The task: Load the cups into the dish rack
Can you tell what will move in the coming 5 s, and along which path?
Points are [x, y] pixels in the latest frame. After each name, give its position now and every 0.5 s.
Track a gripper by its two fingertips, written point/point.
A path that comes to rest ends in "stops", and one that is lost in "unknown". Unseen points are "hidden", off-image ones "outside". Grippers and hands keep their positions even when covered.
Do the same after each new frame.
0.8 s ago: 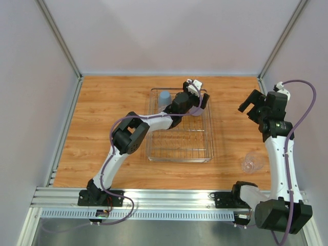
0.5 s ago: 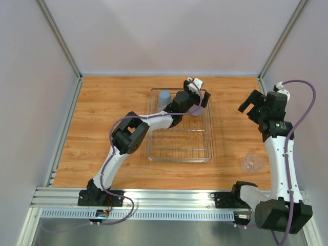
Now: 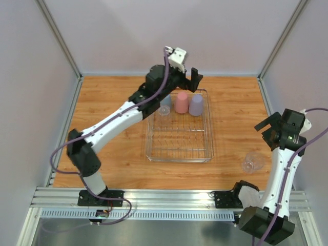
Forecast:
clear plastic cup: [253, 162] [253, 162] [254, 159] [251, 135] [224, 85] [206, 68] [200, 65] [195, 68] [196, 67] [193, 72] [178, 92]
robot's left gripper: [186, 67]/[203, 76] [159, 91]/[176, 101] [154, 92]/[171, 103] [151, 86]/[170, 92] [180, 74]/[188, 60] [192, 64]/[193, 45] [193, 66]/[195, 48] [194, 66]/[196, 49] [192, 64]/[194, 47] [192, 63]/[194, 49] [170, 76]/[181, 74]
robot's right gripper: [258, 129]/[272, 146] [260, 151]/[269, 168] [257, 161]/[260, 169] [259, 140]/[259, 140] [229, 81]/[229, 81] [213, 68]/[214, 68] [207, 63]/[207, 64] [200, 64]/[201, 64] [203, 64]/[203, 64] [199, 67]/[207, 68] [241, 89]/[260, 100]

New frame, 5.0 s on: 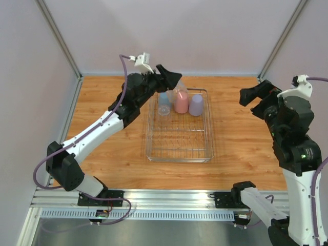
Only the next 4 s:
clear plastic cup: [177, 91] [182, 105] [187, 110] [186, 113] [184, 115] stops
robot's left gripper: [170, 76]/[181, 74] [185, 96]/[195, 104] [190, 99]/[200, 107] [187, 101]/[197, 108] [184, 101]/[195, 108] [183, 102]/[196, 111] [180, 80]/[196, 90] [96, 85]/[118, 86] [95, 137]/[113, 135]
robot's right gripper: [241, 89]/[260, 100] [233, 110]/[250, 122] [237, 101]/[252, 113] [236, 103]/[252, 114] [235, 104]/[250, 115] [234, 104]/[250, 114] [239, 93]/[256, 103] [247, 79]/[265, 87] [235, 115]/[252, 122]

